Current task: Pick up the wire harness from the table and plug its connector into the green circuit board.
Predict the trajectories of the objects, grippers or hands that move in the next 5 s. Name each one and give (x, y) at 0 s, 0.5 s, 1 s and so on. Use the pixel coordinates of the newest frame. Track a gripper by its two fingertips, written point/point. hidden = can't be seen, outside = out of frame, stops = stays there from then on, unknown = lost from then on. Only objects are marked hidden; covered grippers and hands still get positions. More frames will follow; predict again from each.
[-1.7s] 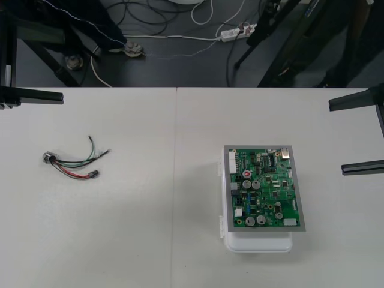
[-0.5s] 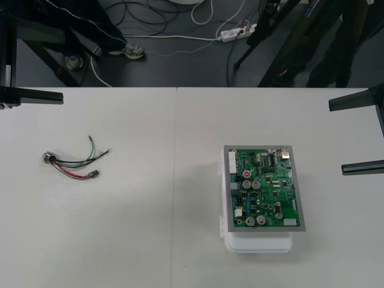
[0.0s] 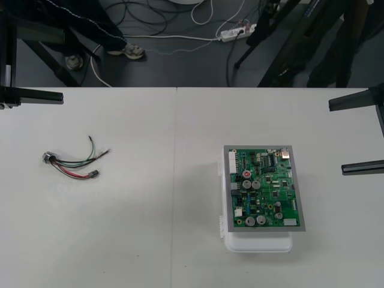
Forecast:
robot's left gripper: (61, 97)/(64, 44) (67, 110)/(70, 59) (68, 114)/(71, 64) (52, 125)/(58, 80) (34, 156)/(51, 120) (3, 152)/(27, 122) (18, 149)/(38, 122) (14, 156)/(38, 131) (30, 168)/(51, 144) (33, 174)/(52, 149) (33, 175)/(50, 151)
robot's right gripper: (339, 163)/(328, 107) (328, 173)/(316, 119) (330, 186)/(315, 133) (314, 195)/(302, 142) (311, 200)/(296, 141) (319, 192)/(304, 132) (326, 189)/(311, 127) stops

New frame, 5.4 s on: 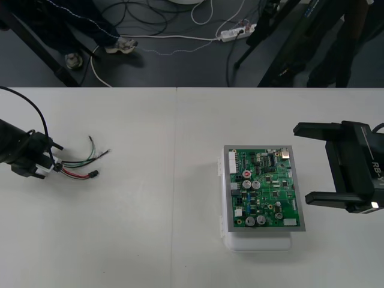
wire harness: (76, 161) (76, 161) (76, 162) (77, 162) (79, 160) (75, 149) (76, 132) (88, 116) (111, 95) (126, 92) (138, 105)
robot's left gripper: (39, 176)/(56, 152) (37, 175)/(54, 151) (42, 168)/(50, 157) (44, 167)/(50, 158) (47, 165)/(53, 155) (42, 154)/(50, 144) (41, 141)/(48, 129) (52, 130)/(59, 119) (77, 126)/(85, 114) (83, 109)/(93, 96) (87, 153)/(99, 136)
robot's right gripper: (306, 190)/(295, 130) (281, 182)/(276, 123) (276, 184)/(270, 124) (276, 184)/(270, 124) (276, 184)/(270, 125) (276, 184)/(270, 125) (276, 184)/(270, 125) (276, 184)/(269, 125) (277, 184)/(270, 125) (279, 185)/(271, 125) (282, 187)/(271, 127)

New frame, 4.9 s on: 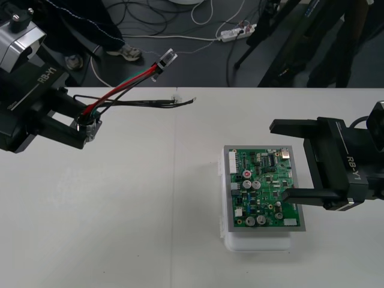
wire harness: (131, 97) (164, 136) (182, 126) (192, 139) (206, 156) (217, 167) stops
robot's left gripper: (83, 143)/(94, 126) (113, 193)/(126, 172) (141, 191)/(151, 176) (149, 200)/(158, 186) (164, 221)/(174, 206) (173, 234)/(184, 218) stops
robot's right gripper: (282, 187)/(271, 127) (283, 188)/(272, 128) (301, 188)/(285, 126) (316, 144)/(298, 90) (314, 116)/(295, 67) (300, 125)/(267, 75) (315, 109)/(273, 54) (305, 107)/(256, 49) (291, 130)/(234, 74) (285, 139)/(225, 85) (295, 135)/(231, 79)

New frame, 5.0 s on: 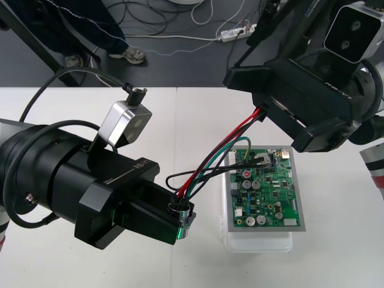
wire harness: (217, 169) (218, 172) (217, 169) (219, 161) (236, 156) (255, 163) (256, 172) (241, 166) (235, 161) (230, 164) (225, 166)
robot's left gripper: (174, 237)/(185, 221) (175, 240)/(186, 223) (177, 244)/(188, 227) (169, 261)/(197, 211) (171, 202)/(184, 156) (167, 145)/(166, 103) (144, 128)/(143, 90) (163, 136)/(161, 98) (188, 143)/(183, 96) (211, 140)/(201, 92) (205, 141)/(199, 94)
robot's right gripper: (295, 135)/(231, 79) (269, 112)/(251, 97) (264, 107)/(256, 101) (264, 107)/(256, 101) (269, 112)/(263, 106) (279, 129)/(274, 123) (273, 149)/(269, 143) (253, 140)/(252, 134) (244, 134)/(243, 128) (236, 137)/(235, 131) (233, 140)/(232, 134)

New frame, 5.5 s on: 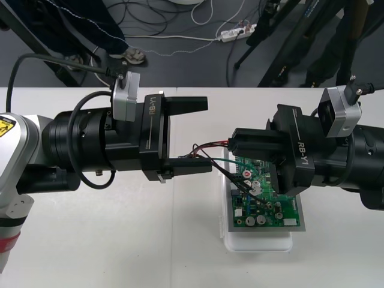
robot's left gripper: (207, 165)/(205, 111) (213, 170)/(211, 115) (213, 170)/(211, 117) (212, 169)/(209, 119) (213, 163)/(211, 114) (219, 166)/(217, 121) (219, 156)/(218, 128) (220, 150)/(219, 133) (223, 151)/(223, 137) stops

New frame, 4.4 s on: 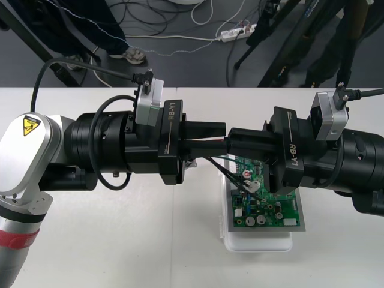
wire harness: (218, 165) (218, 166) (218, 165) (219, 164) (221, 166) (223, 165) (219, 166) (205, 157) (189, 160) (172, 163) (162, 171)
robot's left gripper: (223, 151)/(223, 137) (223, 150)/(223, 137) (223, 149)/(223, 138) (223, 146)/(223, 142) (223, 147)/(223, 142) (223, 146)/(223, 142) (220, 147)/(220, 142) (202, 140)/(202, 136) (173, 133)/(174, 129) (160, 143)/(160, 139) (147, 158)/(148, 154)
robot's right gripper: (227, 141)/(228, 135) (227, 141)/(228, 135) (227, 141)/(228, 135) (228, 140)/(228, 133) (226, 151)/(227, 124) (225, 167)/(228, 112) (227, 176)/(228, 122) (264, 204)/(256, 152) (299, 183)/(293, 138) (324, 175)/(319, 134) (324, 181)/(321, 141)

